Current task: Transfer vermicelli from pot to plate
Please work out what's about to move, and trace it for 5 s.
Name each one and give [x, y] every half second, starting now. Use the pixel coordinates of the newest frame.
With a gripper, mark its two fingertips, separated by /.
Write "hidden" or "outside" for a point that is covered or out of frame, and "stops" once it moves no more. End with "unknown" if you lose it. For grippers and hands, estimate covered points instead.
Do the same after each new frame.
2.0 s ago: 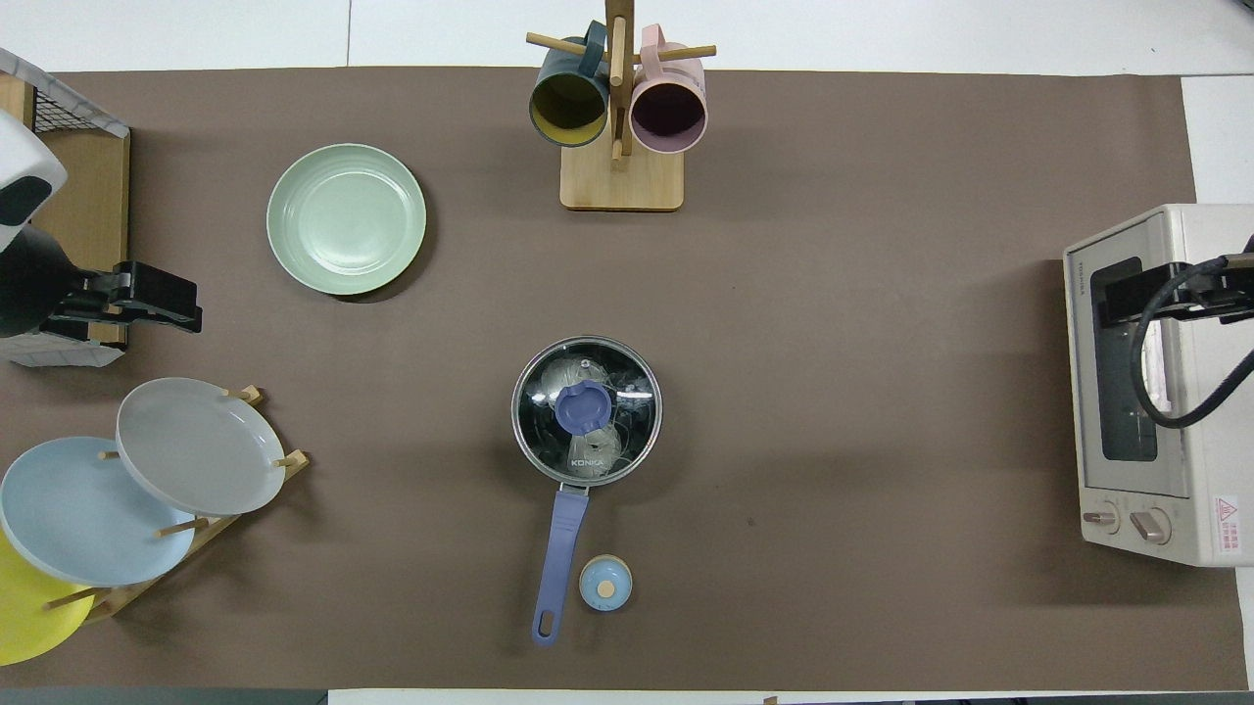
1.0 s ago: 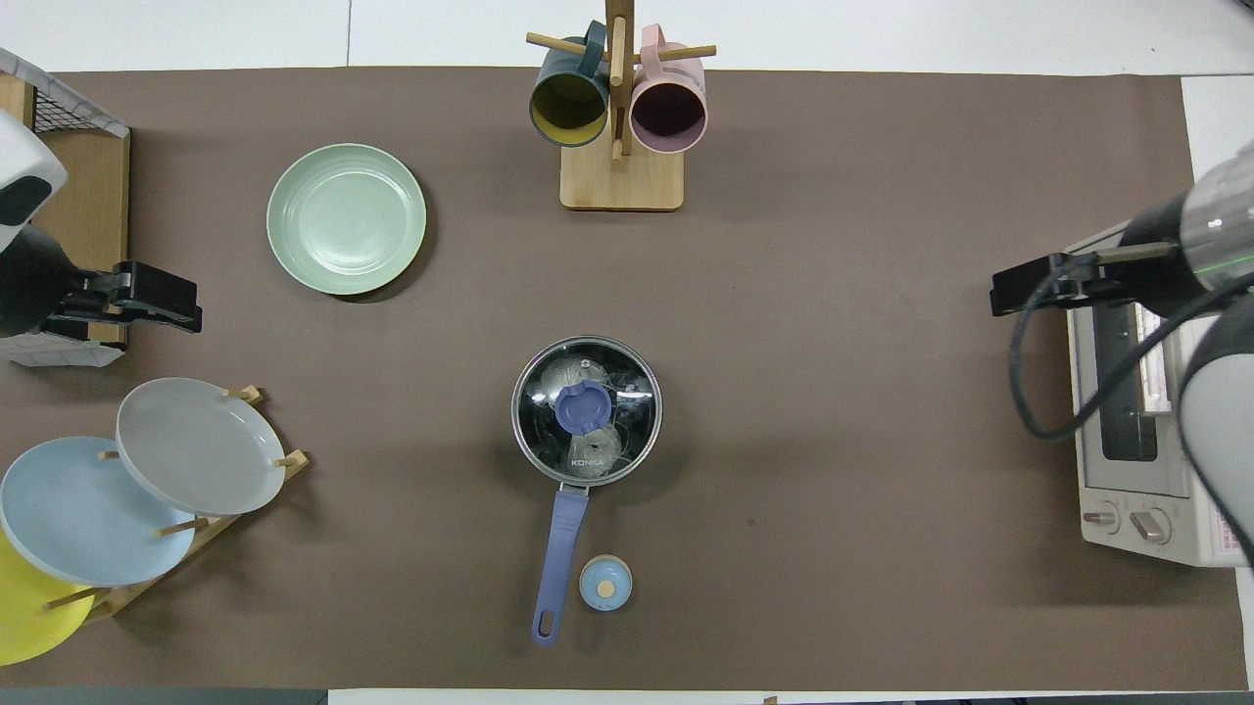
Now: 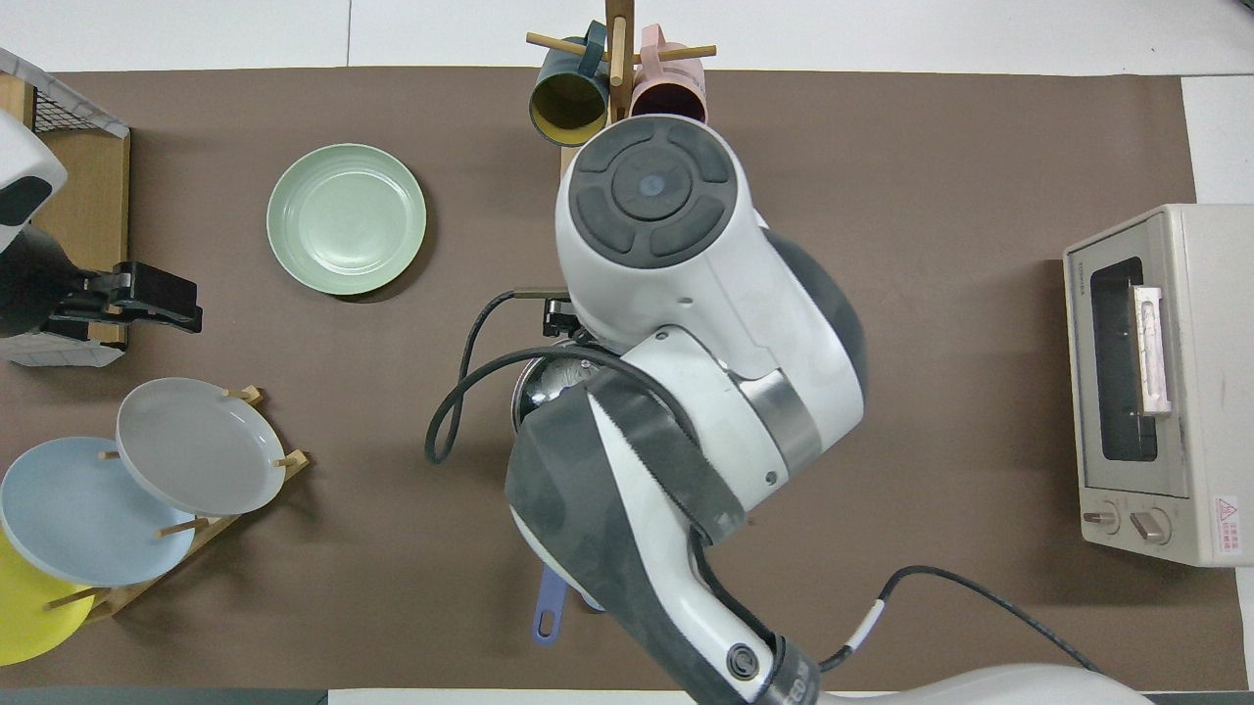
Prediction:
glass lid with blue knob: [586, 409] [586, 409] hidden [586, 409] [586, 409] [586, 409] [586, 406] [591, 385] [701, 319] [923, 280] [932, 305]
robot's left gripper: [187, 317]/[77, 326] [187, 317]/[77, 326] [187, 317]/[77, 326] [187, 317]/[77, 325] [187, 316]/[77, 325] [187, 315]/[77, 324] [187, 311]/[77, 319] [187, 307]/[77, 316] [246, 314]/[139, 320] [506, 370]/[418, 383] [597, 395]/[524, 413]
robot's right gripper: [687, 336]/[593, 330] [631, 360]/[545, 358] [620, 397]/[540, 400] [623, 408]/[545, 416] [623, 406]/[549, 413] [618, 410]/[556, 416] [613, 409]/[560, 415] [632, 371]/[574, 378] [809, 273]/[753, 282] [954, 270]/[904, 279] [962, 304]/[913, 311]

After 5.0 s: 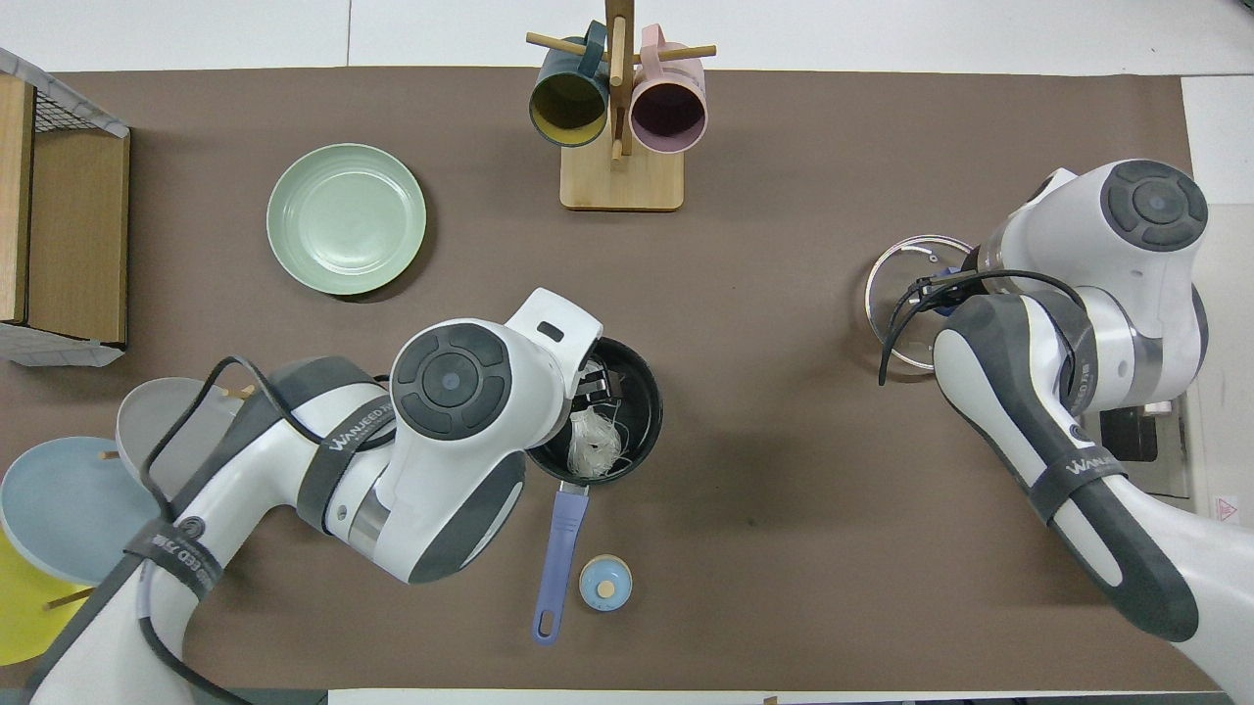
white vermicelli bundle: [586, 415] [586, 415] [586, 415] [583, 413] [563, 397] [472, 336] [355, 271] [326, 222] [342, 219] stops
robot's left gripper: [596, 395]/[523, 413] [617, 404]/[547, 423] [615, 412]/[557, 425] [592, 414]/[578, 416] [568, 393]/[553, 396] [433, 304]/[415, 308] [292, 230]/[275, 233] [320, 214]/[306, 216] [329, 208]/[316, 208] [338, 206]/[298, 207] [252, 210]/[166, 216]
robot's right gripper: [963, 302]/[914, 310] [969, 306]/[905, 315] [1034, 274]/[951, 284] [1169, 280]/[1060, 289] [1177, 288]/[1066, 297] [1186, 306]/[1073, 315] [1185, 309]/[1073, 317] [1204, 310]/[1091, 315] [1209, 310]/[1097, 314] [1237, 313]/[1125, 318] [1213, 307]/[1105, 312]

